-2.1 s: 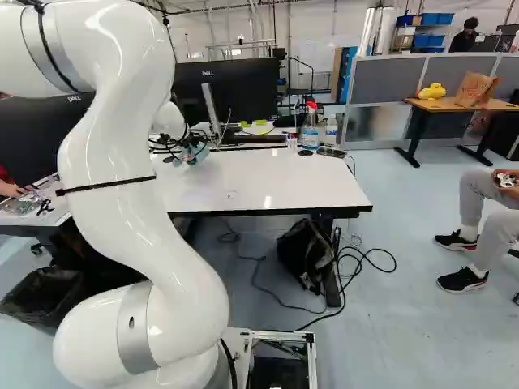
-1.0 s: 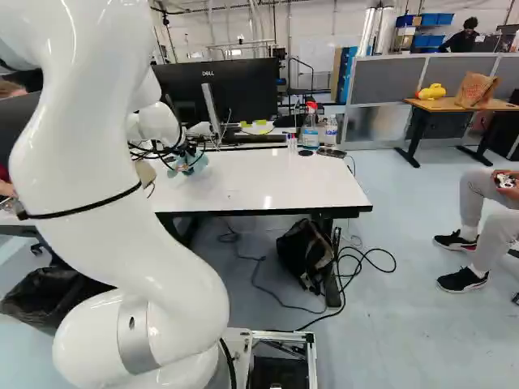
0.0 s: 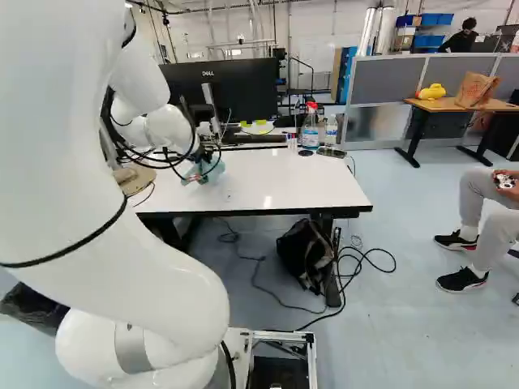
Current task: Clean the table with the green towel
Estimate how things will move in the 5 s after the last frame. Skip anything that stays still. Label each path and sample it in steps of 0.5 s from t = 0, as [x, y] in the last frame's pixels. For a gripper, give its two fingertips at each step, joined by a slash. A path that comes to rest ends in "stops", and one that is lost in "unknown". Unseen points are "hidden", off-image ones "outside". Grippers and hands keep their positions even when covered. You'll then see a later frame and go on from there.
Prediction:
green towel: [204, 172] [212, 174] [220, 177] [224, 183] [222, 194] [219, 201] [218, 203] [221, 201] [226, 200] [233, 196] [243, 190]
robot's right gripper: [208, 163]/[211, 163] [218, 165]/[222, 165] [229, 167]/[233, 167] [228, 173]/[232, 173] [227, 186]/[231, 186] [224, 198]/[228, 198] [224, 198]/[228, 198] [225, 201]/[229, 201] [228, 199]/[232, 200] [240, 193]/[244, 194] [248, 187]/[252, 188]

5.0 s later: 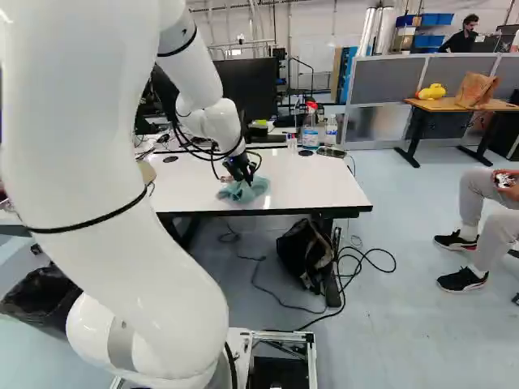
green towel: [243, 190] [235, 187] [224, 189] [223, 193] [222, 198] [224, 201] [231, 194] [228, 189] [222, 190] [217, 192] [212, 194]
robot's right gripper: [248, 187]/[252, 188] [240, 185]/[243, 185] [228, 186]/[232, 187] [218, 192]/[222, 192] [218, 199]/[222, 199] [231, 198]/[235, 198] [238, 191]/[242, 192] [235, 186]/[238, 186] [224, 190]/[228, 190] [219, 197]/[223, 197] [218, 193]/[222, 194]

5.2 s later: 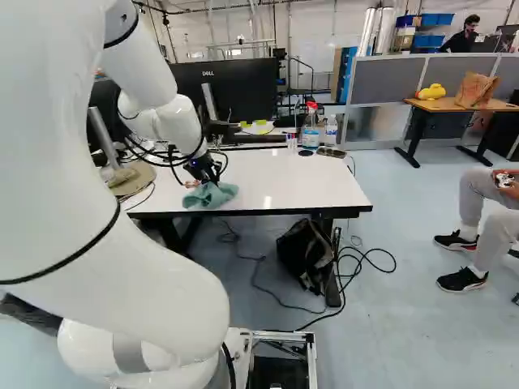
green towel: [210, 194] [200, 188] [191, 188] [188, 187] [195, 185] [202, 184] [211, 183] [217, 186] [218, 191] [219, 194] [217, 197]
robot's right gripper: [215, 188]/[219, 188] [206, 182]/[210, 182] [194, 182]/[198, 181] [191, 181]/[195, 181] [196, 175]/[200, 175] [208, 176]/[212, 176] [221, 174]/[225, 175] [223, 180]/[227, 180] [225, 187]/[229, 187] [224, 190]/[228, 190] [223, 195]/[227, 195]

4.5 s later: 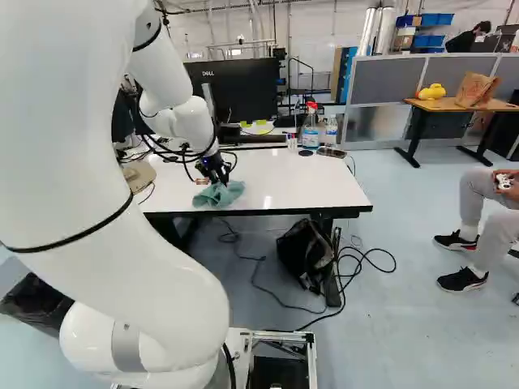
green towel: [219, 194] [217, 197] [219, 199] [232, 196] [241, 191] [238, 189] [230, 190] [221, 190] [218, 194] [217, 199] [230, 195]
robot's right gripper: [224, 190]/[228, 190] [223, 195]/[227, 195] [226, 197]/[230, 198] [239, 195]/[243, 196] [248, 189]/[252, 190] [247, 183]/[251, 183] [237, 182]/[241, 182] [227, 186]/[231, 187] [219, 193]/[224, 194] [224, 198]/[228, 198] [237, 194]/[241, 195]

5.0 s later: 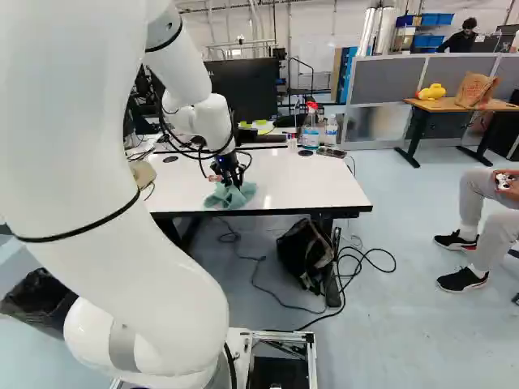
green towel: [230, 195] [238, 189] [232, 186] [224, 186] [214, 190] [212, 196] [224, 195] [232, 192] [233, 185] [230, 175] [218, 173]
robot's right gripper: [237, 194]/[241, 195] [243, 187]/[247, 188] [239, 182]/[243, 183] [228, 183]/[232, 183] [219, 189]/[223, 189] [219, 195]/[223, 195] [230, 195]/[235, 196] [240, 190]/[244, 191] [239, 183]/[243, 184] [235, 171]/[239, 171] [225, 169]/[229, 169]

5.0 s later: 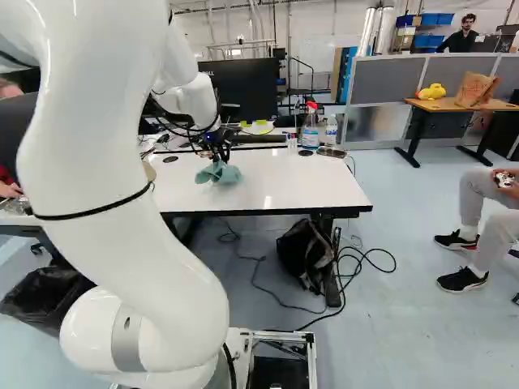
green towel: [218, 173] [207, 174] [195, 178] [191, 179] [195, 172] [200, 166] [206, 169] [208, 176] [210, 183] [215, 186] [221, 188]
robot's right gripper: [225, 169]/[229, 169] [213, 169]/[217, 170] [201, 173]/[205, 173] [198, 174]/[202, 174] [202, 165]/[206, 165] [206, 161]/[210, 161] [213, 165]/[217, 165] [215, 172]/[219, 173] [217, 180]/[220, 180] [215, 186]/[219, 186] [220, 193]/[224, 193]

